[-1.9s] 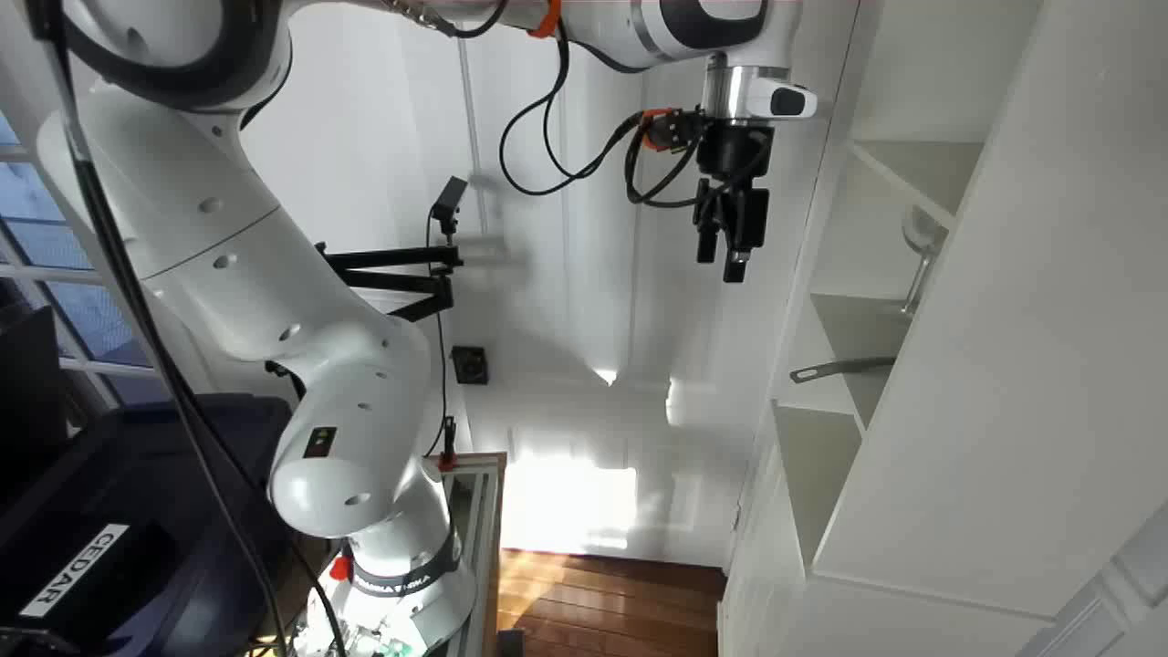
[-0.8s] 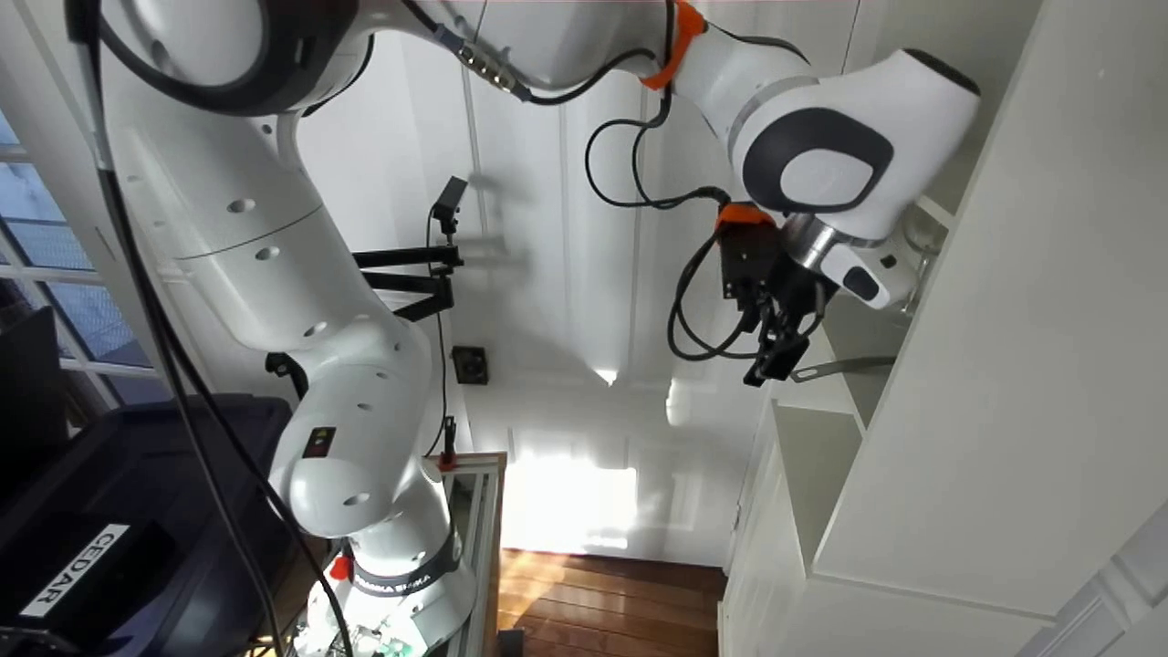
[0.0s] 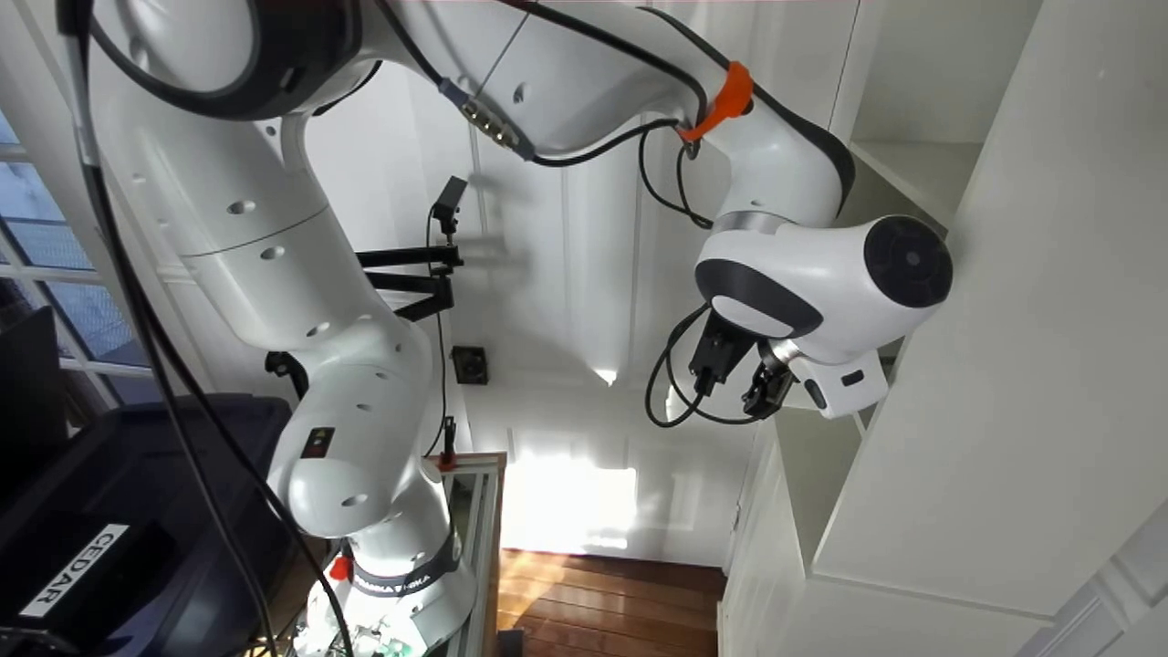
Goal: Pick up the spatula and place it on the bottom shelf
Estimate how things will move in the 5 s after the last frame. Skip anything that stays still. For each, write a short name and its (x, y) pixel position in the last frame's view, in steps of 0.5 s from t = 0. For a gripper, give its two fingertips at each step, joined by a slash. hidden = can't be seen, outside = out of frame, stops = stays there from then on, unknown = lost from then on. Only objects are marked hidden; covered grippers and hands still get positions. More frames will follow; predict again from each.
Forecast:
gripper: (747, 400)/(765, 345) (747, 400)/(766, 345) (765, 395)/(787, 339) (780, 395)/(803, 346) (797, 395)/(819, 354) (804, 400)/(830, 354) (807, 398)/(830, 359) (822, 375)/(829, 362) (827, 356)/(833, 347) (820, 349)/(826, 339) (803, 347)/(808, 337)

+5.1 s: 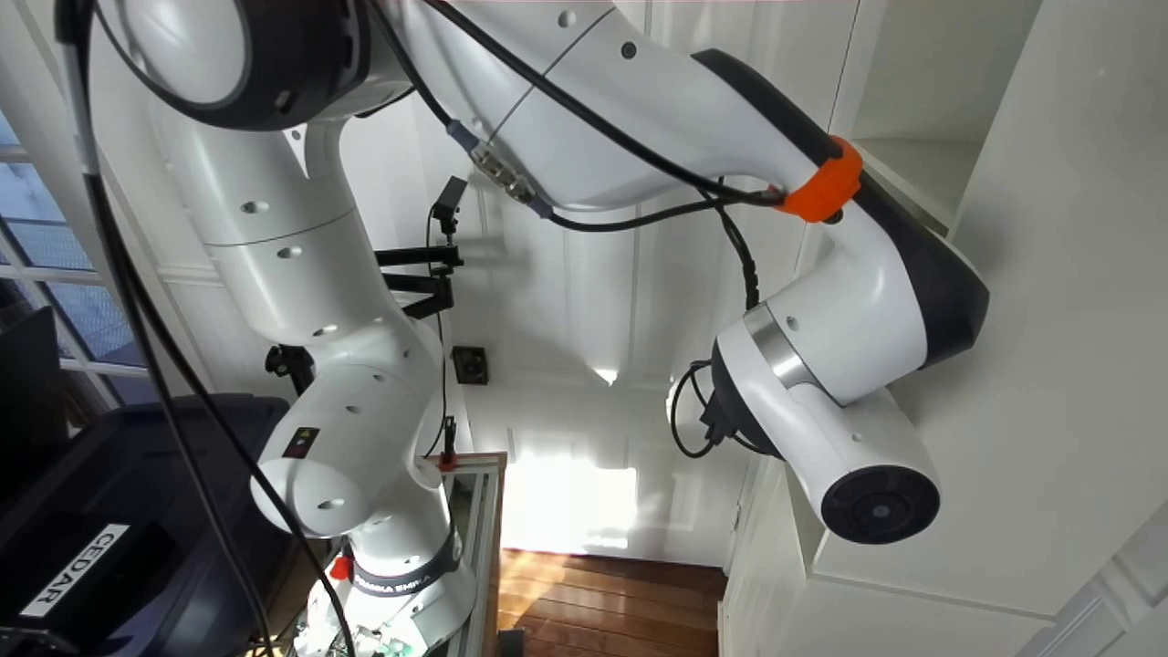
black slotted spatula with metal handle: hidden hidden hidden hidden (845, 334) (845, 335) (843, 337) (839, 335) (827, 334) (806, 333) (789, 332)
gripper: (796, 346)/(801, 337) (783, 340)/(787, 330) (770, 334)/(773, 324) (775, 339)/(778, 330) (798, 346)/(802, 337) (799, 347)/(804, 338) (798, 351)/(806, 334) (799, 344)/(802, 338) (777, 352)/(780, 345) (755, 356)/(756, 349) (735, 342)/(735, 335)

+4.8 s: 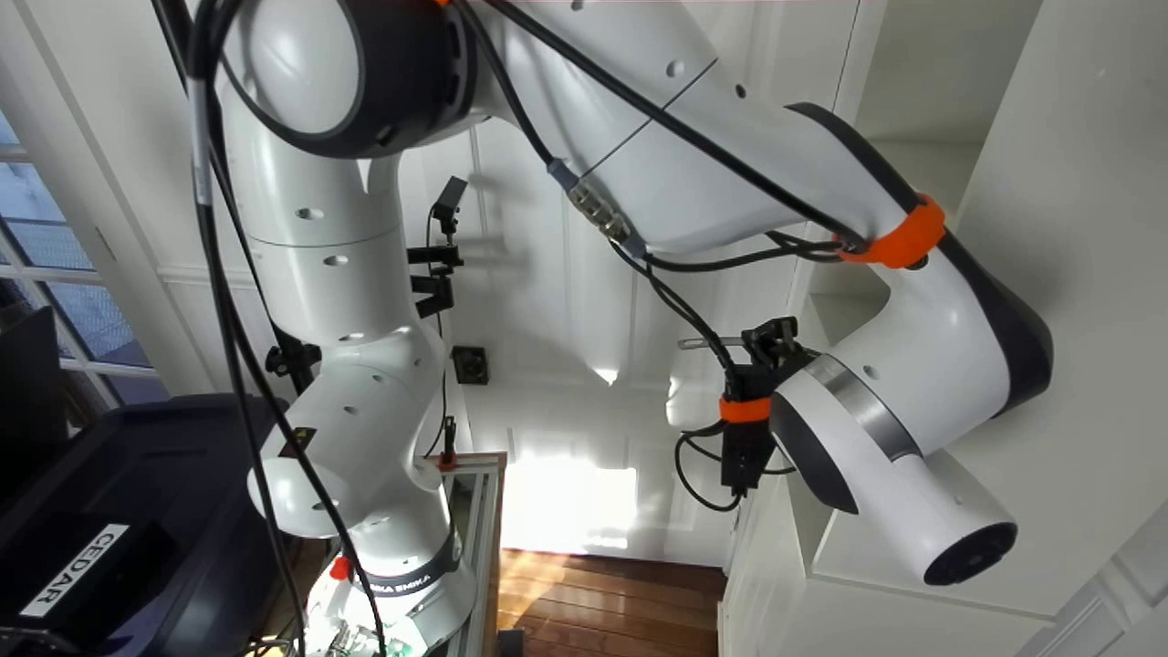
black slotted spatula with metal handle: (794, 332) (781, 331) (768, 332) (753, 343) (742, 356) (732, 368) (722, 374) (718, 389) (729, 401) (744, 412) (756, 414)
gripper: (742, 345)/(742, 338) (729, 342)/(729, 335) (714, 341)/(713, 334) (696, 355)/(695, 348) (690, 364)/(690, 357) (677, 377)/(678, 370) (671, 378)/(671, 371) (671, 384)/(672, 377) (679, 411)/(681, 404) (707, 412)/(709, 406) (722, 413)/(724, 408)

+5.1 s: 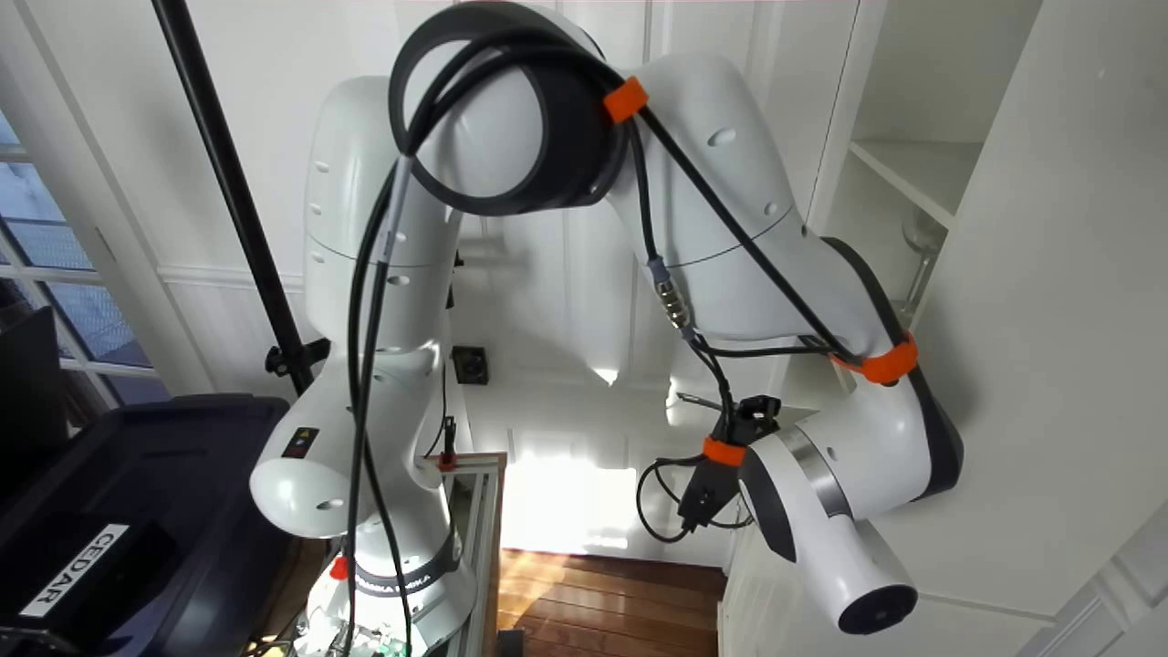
black slotted spatula with metal handle: (757, 414) (756, 418) (761, 427) (778, 436) (794, 451) (805, 457) (815, 465) (821, 469) hidden hidden hidden
gripper: (722, 413)/(724, 408) (719, 415)/(722, 409) (728, 423)/(730, 418) (743, 433)/(745, 428) (763, 443)/(765, 438) (777, 449)/(779, 446) (777, 462)/(787, 446) (768, 488)/(794, 453) (765, 495)/(797, 458) (764, 498)/(797, 462) (763, 511)/(795, 473)

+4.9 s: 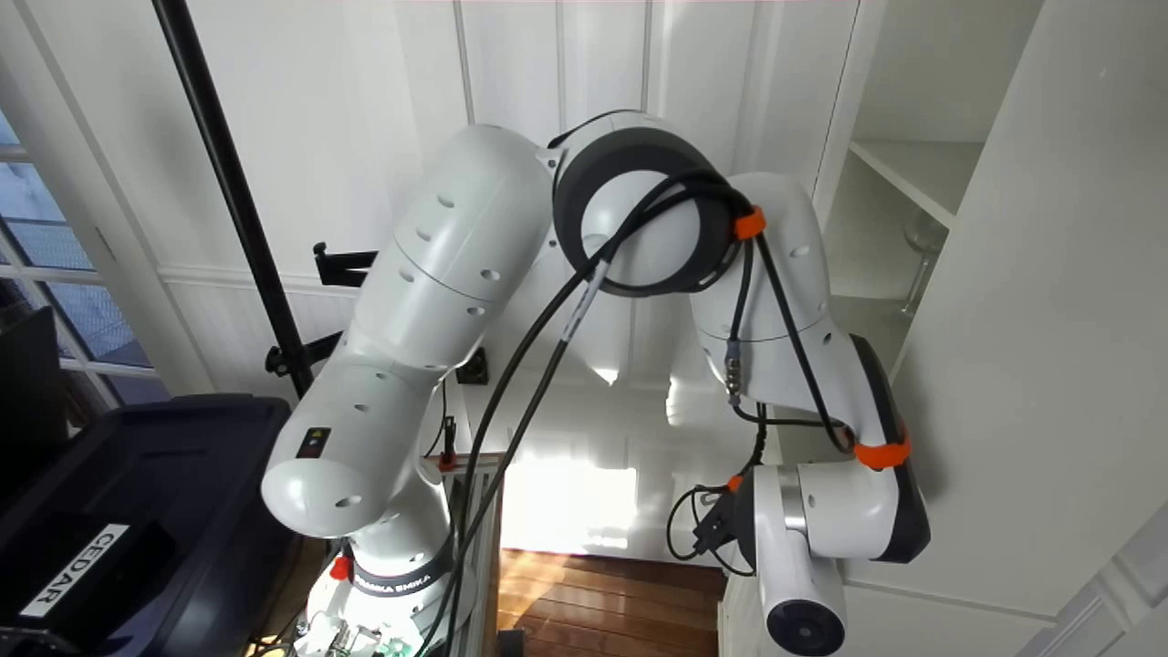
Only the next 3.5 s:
gripper: (763, 510)/(795, 472) (766, 521)/(794, 476) (764, 531)/(788, 479) (744, 541)/(762, 482) (731, 540)/(744, 473) (719, 531)/(729, 457) (703, 505)/(704, 427) unknown

